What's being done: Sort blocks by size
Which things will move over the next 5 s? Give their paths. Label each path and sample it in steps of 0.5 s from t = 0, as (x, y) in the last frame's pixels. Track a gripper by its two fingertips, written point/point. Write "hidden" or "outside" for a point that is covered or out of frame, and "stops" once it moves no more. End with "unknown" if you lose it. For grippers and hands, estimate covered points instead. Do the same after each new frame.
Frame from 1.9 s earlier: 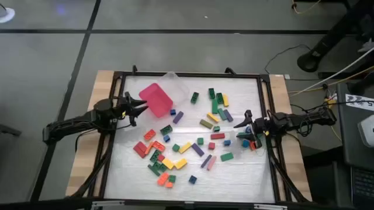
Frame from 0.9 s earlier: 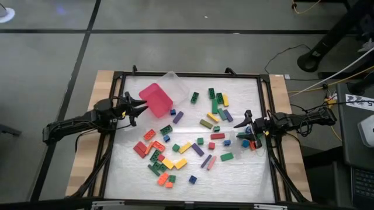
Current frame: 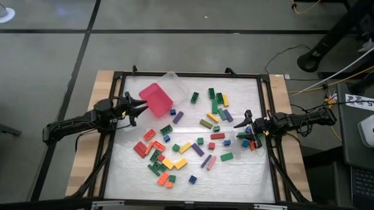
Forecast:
robot's left gripper: (147, 102)/(148, 107) (147, 101)/(148, 105) (141, 91)/(143, 95) (139, 88)/(142, 91) (130, 97)/(135, 98) (129, 102)/(133, 103) (128, 104)/(133, 105) (129, 103)/(134, 105) (127, 103)/(131, 104) (128, 102)/(132, 104) (128, 104)/(134, 107)
robot's right gripper: (236, 136)/(233, 128) (236, 136)/(233, 128) (235, 119)/(236, 112) (236, 111)/(239, 104) (235, 120)/(236, 112) (236, 132)/(234, 124) stops

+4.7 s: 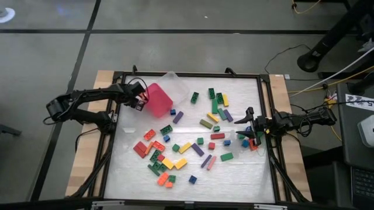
small blue block: hidden hidden hidden hidden hidden (158, 96) (163, 102) (167, 106) stops
robot's left gripper: (128, 103)/(132, 105) (129, 103)/(135, 106) (130, 104)/(134, 106) (130, 104)/(133, 106) (145, 100)/(148, 101) (158, 96)/(161, 98) (160, 98)/(164, 102) stops
robot's right gripper: (236, 132)/(234, 124) (235, 132)/(234, 124) (235, 129)/(234, 121) (234, 125)/(234, 117) (237, 115)/(238, 108) (236, 102)/(239, 94) (216, 93)/(220, 86) (199, 97)/(202, 90) (196, 100)/(196, 93) stops

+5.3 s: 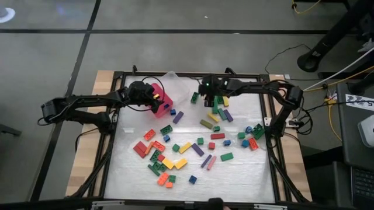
green studded brick: hidden (212, 93) (212, 93) (212, 93) (213, 93) (209, 91) hidden (175, 87) (175, 86) (174, 94) (174, 96)
robot's left gripper: (160, 98)/(164, 102) (160, 98)/(164, 102) (160, 98)/(164, 102) (160, 98)/(164, 102) (160, 98)/(164, 102) (160, 98)/(164, 102) (160, 98)/(164, 102) (164, 99)/(166, 105) (159, 118)/(159, 125) (155, 129)/(156, 136) (150, 125)/(153, 132)
robot's right gripper: (203, 94)/(204, 87) (209, 85)/(214, 81) (209, 89)/(214, 86) (209, 91)/(214, 88) (210, 94)/(216, 91) (206, 89)/(208, 88) (187, 82)/(189, 80) (172, 88)/(174, 85) (172, 86)/(175, 80) (173, 87)/(176, 80) (191, 90)/(193, 82)

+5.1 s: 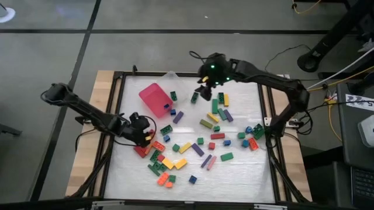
orange studded brick: (150, 135) (150, 135) (151, 135) (153, 134) (158, 135) (158, 135) (158, 135) (158, 135) (158, 134) (161, 127) (164, 90)
robot's left gripper: (150, 125)/(153, 132) (151, 128)/(154, 134) (151, 128)/(154, 134) (155, 130)/(155, 131) (160, 125)/(160, 126) (157, 127)/(160, 131) (157, 129)/(161, 134) (158, 130)/(162, 136) (159, 132)/(161, 135) (166, 122)/(167, 126) (165, 87)/(169, 90)
robot's right gripper: (196, 91)/(198, 83) (208, 96)/(210, 88) (207, 104)/(209, 96) (210, 112)/(210, 104) (214, 111)/(213, 102) (214, 112)/(213, 103) (215, 120)/(213, 111) (213, 123)/(212, 115) (199, 130)/(196, 122) (188, 138)/(187, 129) (184, 147)/(184, 139)

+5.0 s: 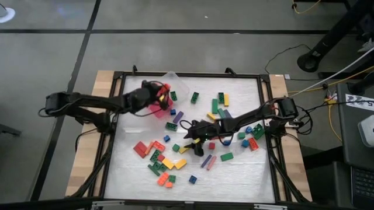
orange studded brick: (164, 90) (163, 82) (163, 80) (164, 80) (168, 81) stops
long yellow block: (213, 117) (213, 117) (213, 117) (213, 117) hidden hidden hidden hidden hidden (186, 91) (183, 90)
robot's left gripper: (165, 87)/(169, 90) (165, 79)/(169, 82) (163, 78)/(167, 80) (164, 76)/(168, 78) (163, 78)/(169, 81) (170, 82)/(174, 86) (173, 87)/(178, 92) (180, 97)/(183, 104) (180, 106)/(182, 114) (173, 123)/(173, 132) (167, 135)/(167, 142)
robot's right gripper: (184, 147)/(184, 139) (182, 148)/(181, 140) (182, 148)/(181, 140) (182, 148)/(181, 140) (194, 135)/(195, 127) (205, 118)/(209, 111) (208, 119)/(212, 112) (207, 116)/(208, 114) (188, 104)/(188, 102) (180, 87)/(181, 85) (176, 87)/(177, 84)

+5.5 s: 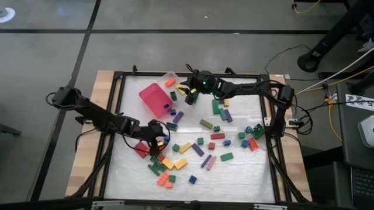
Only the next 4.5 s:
small blue studded brick: (167, 138) (167, 138) (167, 138) (168, 136) (175, 125) (161, 103) hidden hidden hidden (158, 104)
long olive block: (206, 124) (206, 124) (206, 124) hidden hidden (206, 124) (206, 124) (206, 124) (205, 124) (189, 112)
robot's left gripper: (167, 136)/(167, 144) (166, 135)/(168, 142) (166, 134)/(168, 141) (170, 135)/(170, 137) (175, 122)/(176, 125) (161, 101)/(163, 103) (158, 98)/(162, 102) (158, 98)/(163, 102) (162, 105)/(165, 110) (158, 120)/(160, 125)
robot's right gripper: (179, 87)/(180, 83) (190, 91)/(191, 87) (196, 118)/(195, 113) (204, 130)/(204, 126) (205, 133)/(205, 127) (209, 130)/(210, 123) (207, 126)/(209, 119) (206, 127)/(208, 121) (204, 125)/(205, 123) (188, 112)/(188, 109)

